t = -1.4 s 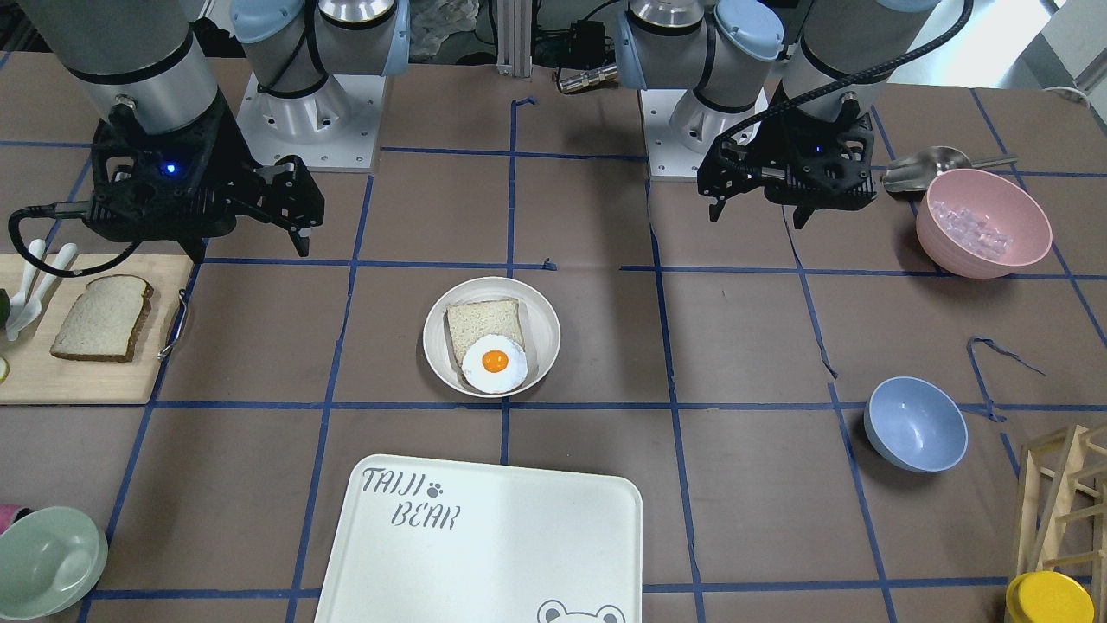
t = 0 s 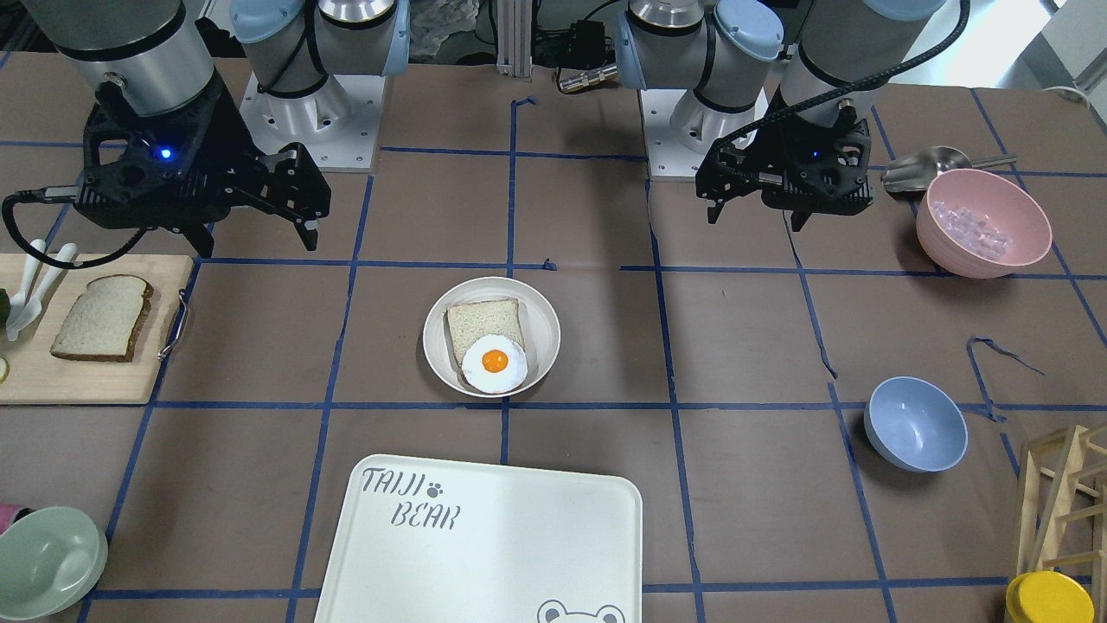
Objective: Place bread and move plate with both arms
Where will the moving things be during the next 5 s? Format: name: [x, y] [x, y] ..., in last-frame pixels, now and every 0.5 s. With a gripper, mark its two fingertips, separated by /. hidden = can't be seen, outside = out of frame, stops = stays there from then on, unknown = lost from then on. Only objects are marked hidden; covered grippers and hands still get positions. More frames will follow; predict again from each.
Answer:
robot's right gripper: [309, 243]/[214, 249] [297, 246]/[200, 249] [294, 245]/[199, 246] [296, 250]/[201, 250] [234, 269]/[147, 266] [152, 307]/[73, 303] [163, 320]/[93, 320] [162, 311]/[110, 311] [152, 306]/[120, 306] [150, 309]/[126, 309] [140, 310]/[134, 310]

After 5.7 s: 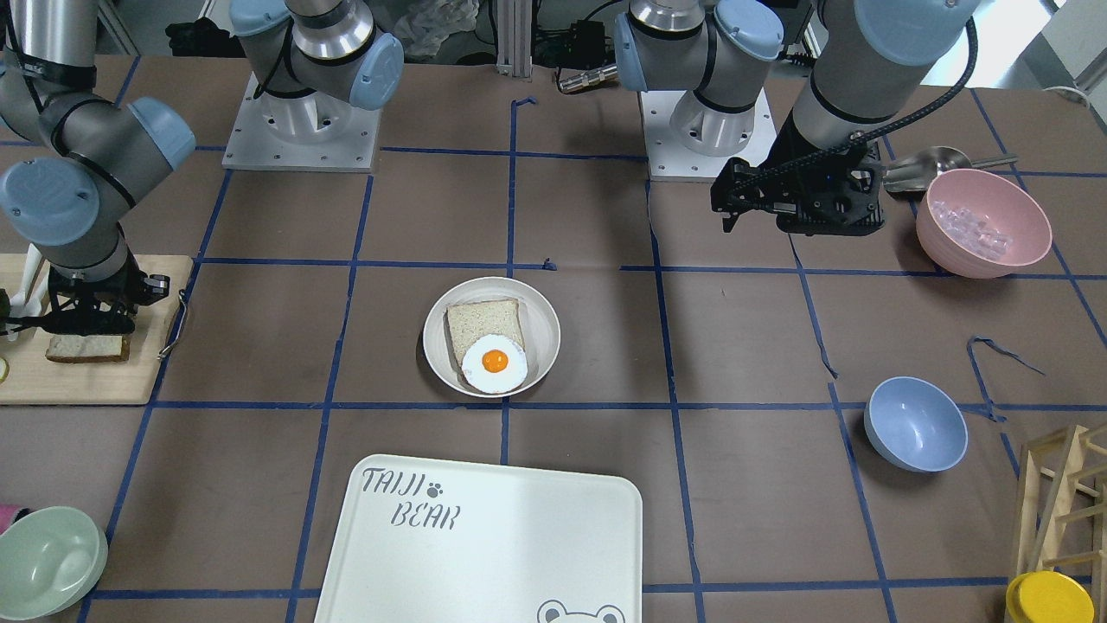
dark-crusted bread slice: [97, 320] [142, 333] [186, 346] [308, 351] [466, 353] [481, 347] [486, 342] [484, 336] stops
robot's left gripper: [802, 231]/[728, 228] [801, 232]/[728, 229] [801, 233]/[727, 229] [801, 233]/[727, 229] [801, 233]/[728, 229] [801, 233]/[728, 229] [801, 233]/[727, 229] [801, 233]/[728, 230] [800, 234]/[727, 230] [803, 236]/[729, 232] [806, 256]/[731, 253]
robot's right gripper: [123, 303]/[117, 303] [85, 294]/[81, 294] [168, 310]/[162, 310] [397, 319]/[392, 318] [502, 328]/[498, 328] [507, 324]/[503, 324] [509, 310]/[506, 310] [502, 306]/[499, 306] [526, 309]/[499, 308] [455, 319]/[383, 323] [371, 271]/[285, 279]

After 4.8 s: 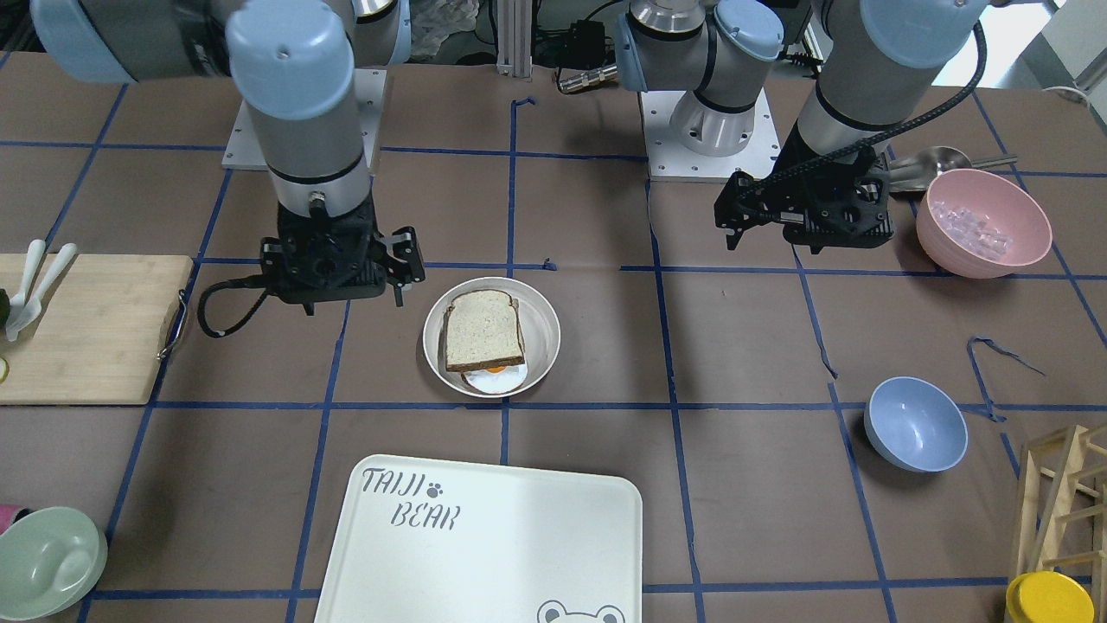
dark-crusted bread slice: [483, 331] [483, 331] [483, 331] [483, 331] [483, 331] [483, 331] [484, 331] [473, 355] [487, 382] [480, 459] [470, 532]
round white plate: [491, 336] [491, 336] [491, 336] [491, 336] [491, 336] [491, 336] [493, 336] [485, 359] [499, 387] [499, 465] [496, 539]
pale bread slice: [484, 334] [484, 334] [484, 334] [484, 334] [484, 334] [484, 334] [486, 334] [479, 358] [492, 384] [492, 462] [489, 535]
fried egg: [495, 363] [495, 363] [495, 363] [495, 363] [495, 363] [495, 363] [496, 363] [491, 391] [504, 423] [500, 506] [493, 584]
robot's left gripper: [807, 249]/[732, 245] [797, 270]/[725, 268] [729, 315]/[662, 311] [639, 339]/[577, 335] [601, 347]/[551, 342] [584, 347]/[545, 343] [555, 346]/[552, 346] [552, 359]/[548, 359] [571, 379]/[568, 379] [583, 473]/[580, 473] [575, 561]/[572, 560]
robot's right gripper: [396, 299]/[316, 306] [357, 256]/[265, 264] [337, 248]/[243, 259] [332, 247]/[239, 259] [319, 242]/[223, 251] [303, 242]/[207, 249] stops

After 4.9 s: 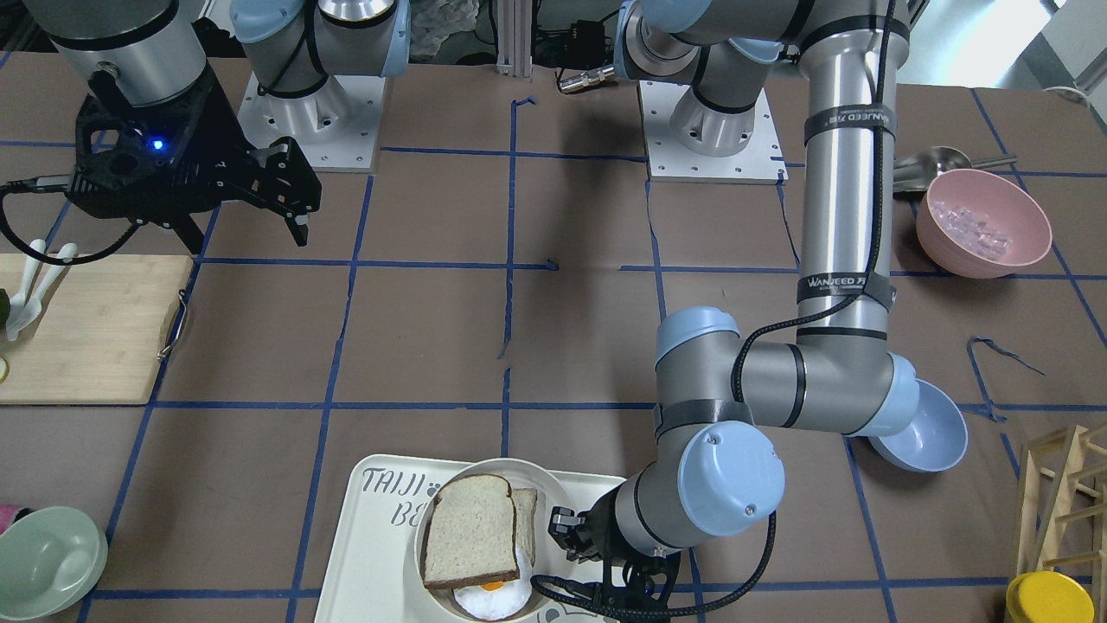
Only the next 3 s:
robot's left gripper: [576, 554]/[573, 553] [576, 570]/[565, 566] [624, 552]/[566, 535] [719, 448]/[642, 432] [769, 315]/[689, 302] [787, 242]/[708, 239] [789, 221]/[714, 227]

